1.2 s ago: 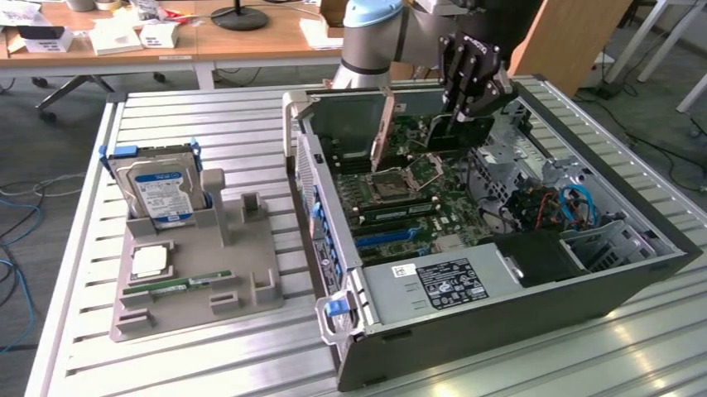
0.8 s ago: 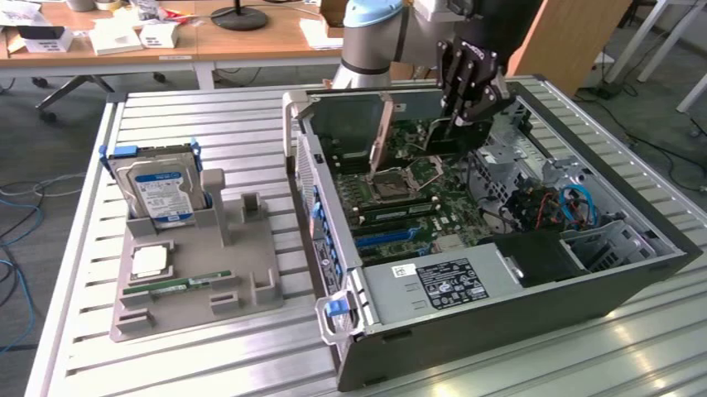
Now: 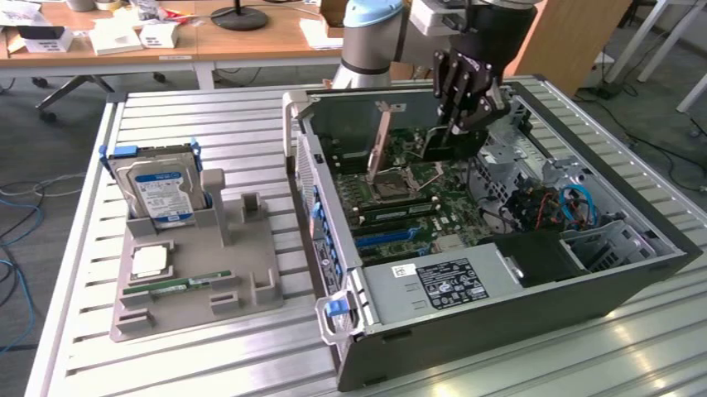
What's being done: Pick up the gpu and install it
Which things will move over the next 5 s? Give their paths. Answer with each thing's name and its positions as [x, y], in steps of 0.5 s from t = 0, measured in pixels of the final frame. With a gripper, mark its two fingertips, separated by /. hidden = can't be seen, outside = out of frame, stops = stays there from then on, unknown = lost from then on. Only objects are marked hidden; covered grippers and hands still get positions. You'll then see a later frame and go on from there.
graphics card with metal bracket: [426, 149] [425, 152] [424, 156] [423, 159] [422, 162] [420, 165] [419, 167] [418, 170] [416, 172] stops
gripper: [442, 134]/[447, 142] [440, 138]/[446, 146] [439, 142]/[444, 149] [438, 145]/[443, 152] [437, 147]/[442, 155] [436, 149]/[441, 157] [435, 152]/[440, 160] [433, 155]/[438, 163] [432, 157]/[437, 165] stops

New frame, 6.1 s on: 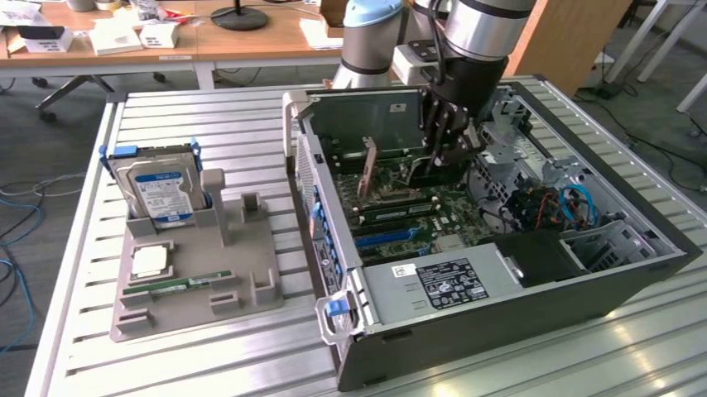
graphics card with metal bracket: [412, 176] [413, 178] [413, 179] [412, 181] [412, 184] [411, 186] [410, 189] [409, 191] [408, 194] stops
gripper: [426, 162]/[431, 170] [427, 163]/[432, 171] [428, 165]/[433, 173] [428, 166]/[433, 174] [428, 168]/[432, 176] [426, 173]/[431, 181] [425, 176]/[430, 184] [424, 177]/[429, 185] [424, 178]/[429, 186] [423, 180]/[427, 188] [421, 185]/[425, 193]

